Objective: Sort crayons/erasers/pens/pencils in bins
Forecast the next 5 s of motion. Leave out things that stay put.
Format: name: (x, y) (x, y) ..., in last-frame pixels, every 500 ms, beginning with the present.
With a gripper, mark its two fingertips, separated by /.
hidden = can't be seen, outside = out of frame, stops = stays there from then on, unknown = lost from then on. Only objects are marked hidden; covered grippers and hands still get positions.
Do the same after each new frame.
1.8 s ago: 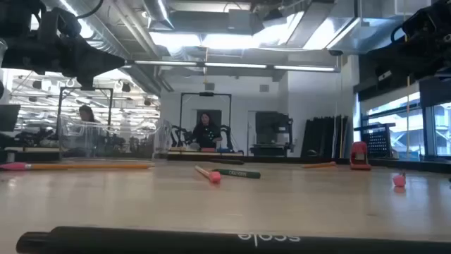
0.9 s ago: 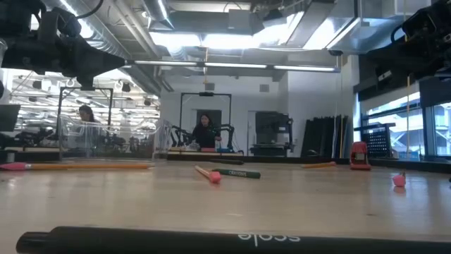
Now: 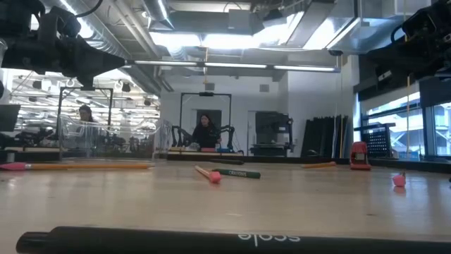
robot's left gripper: (124, 62)/(124, 62) (125, 60)/(125, 60) (123, 10)/(123, 10) (149, 19)/(149, 19) (111, 63)/(111, 63) (92, 89)/(92, 89) (73, 114)/(73, 114) (76, 118)/(76, 118) (76, 120)/(76, 120) (65, 126)/(65, 123) (37, 151)/(32, 151)
robot's right gripper: (367, 57)/(366, 58) (368, 57)/(367, 58) (368, 45)/(367, 45) outside outside outside outside outside stops

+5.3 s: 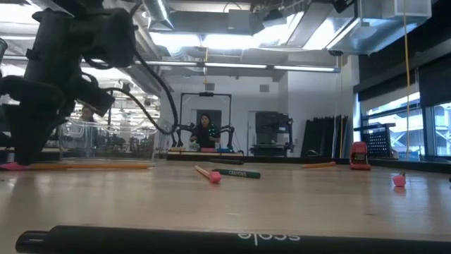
yellow pencil with pink eraser cap: (77, 167) (77, 167) (77, 167) (77, 167) (80, 165) (99, 152) (131, 117) (155, 87) (153, 81) (133, 91) (115, 111)
robot's left gripper: (31, 161)/(26, 164) (19, 165)/(14, 170) (12, 169)/(9, 172) (14, 171)/(13, 171) (14, 171)/(14, 171) (38, 158)/(38, 158) (77, 116)/(77, 116) (105, 91)/(105, 91) (113, 78)/(113, 78) (103, 86)/(103, 86) (81, 109)/(81, 109)

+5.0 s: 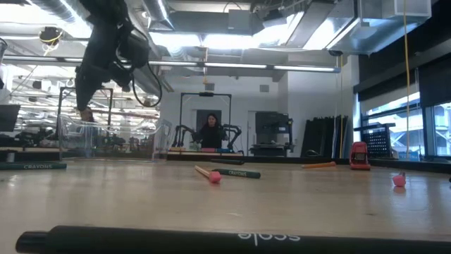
yellow pencil with pink eraser cap: (115, 111) (118, 126) (116, 131) (116, 135) (117, 149) (115, 158) stops
robot's left gripper: (81, 109)/(81, 109) (84, 124)/(84, 124) (81, 131)/(81, 131) (83, 136)/(83, 136) (86, 136)/(87, 137) (97, 125)/(99, 126) (116, 74)/(118, 72) (120, 21)/(117, 14) (108, 17)/(103, 10) (100, 9)/(93, 1) (99, 10)/(91, 3)
robot's right gripper: outside outside outside outside outside outside outside outside (292, 19)/(292, 19) (259, 43)/(260, 47) (245, 78)/(252, 85)

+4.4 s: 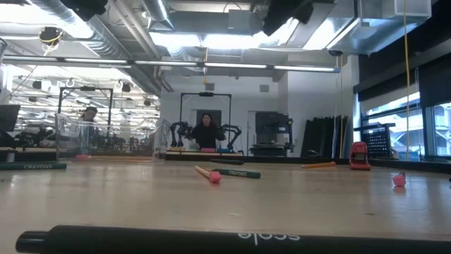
green crayon: (236, 173) (236, 173) (236, 173) (236, 173) (236, 173) (236, 173) (240, 173) (242, 173) (250, 162) (259, 120) (305, 67)
robot's right gripper: (263, 36)/(264, 39) (246, 71)/(252, 78) (244, 108)/(254, 113) (239, 132)/(250, 135) (230, 162)/(241, 162) (231, 176)/(242, 176) (239, 179)/(244, 178) (242, 180)/(244, 180) (246, 169)/(247, 169) (258, 119)/(259, 119) (309, 66)/(310, 67)

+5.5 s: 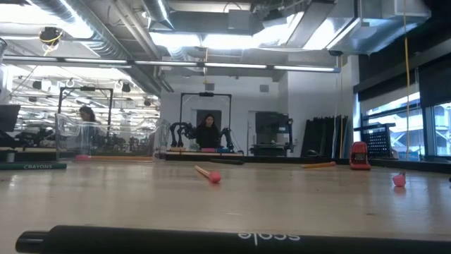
robot's left gripper: outside outside outside outside outside outside (109, 29)/(103, 23) (67, 73)/(67, 69) (40, 117)/(43, 115) (16, 125)/(18, 123) (11, 141)/(13, 141)
robot's right gripper: outside outside outside outside outside outside outside (363, 33)/(367, 41) (300, 26)/(301, 34) (268, 5)/(268, 17) (269, 7)/(268, 18)

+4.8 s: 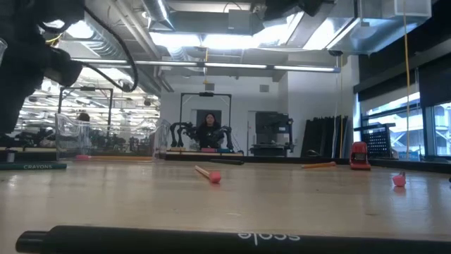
black pen: hidden hidden hidden hidden hidden (29, 160) (51, 142) (72, 114) hidden hidden hidden
robot's left gripper: (5, 133)/(7, 132) (28, 152)/(31, 153) (34, 159)/(37, 160) (35, 163)/(38, 165) (40, 167)/(41, 168) (54, 165)/(54, 165) (91, 141)/(91, 141) (114, 100)/(114, 100) (96, 47)/(96, 46) outside outside

